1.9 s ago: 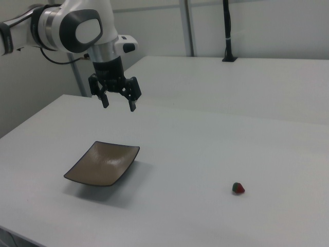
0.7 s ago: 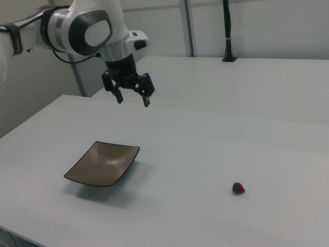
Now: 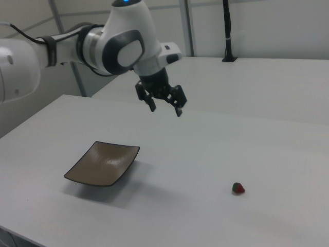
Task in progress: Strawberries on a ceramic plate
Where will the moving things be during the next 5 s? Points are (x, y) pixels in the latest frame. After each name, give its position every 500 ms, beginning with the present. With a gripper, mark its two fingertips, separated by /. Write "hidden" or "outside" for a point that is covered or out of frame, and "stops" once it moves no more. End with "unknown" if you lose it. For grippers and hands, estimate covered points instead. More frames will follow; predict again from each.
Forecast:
red strawberry: (238, 188) (238, 188) (238, 188) (238, 188) (238, 188) (238, 188) (239, 186) (240, 182) (224, 166) (194, 143) (164, 127)
gripper: (178, 114)/(155, 110) (202, 127)/(177, 124) (223, 141)/(197, 140) (238, 159)/(212, 160) (253, 178)/(226, 182) (253, 185)/(226, 187) (246, 187)/(236, 189) (247, 185)/(237, 186) (242, 169)/(232, 170) (210, 147)/(199, 148) (166, 122)/(156, 122)

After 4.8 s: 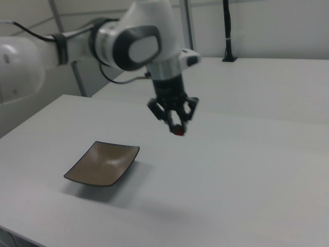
red strawberry: (178, 130) (147, 123) (116, 115) (113, 132) (109, 148) (107, 159) (108, 163) (109, 167) stops
gripper: (186, 132)/(175, 131) (145, 116)/(135, 116) (121, 117)/(112, 117) (113, 137)/(105, 136) (114, 153)/(106, 151) (112, 162)/(105, 161) (114, 162)/(101, 160) (118, 145)/(99, 141) (128, 124)/(108, 120) (133, 113)/(113, 108) (130, 108)/(108, 103)

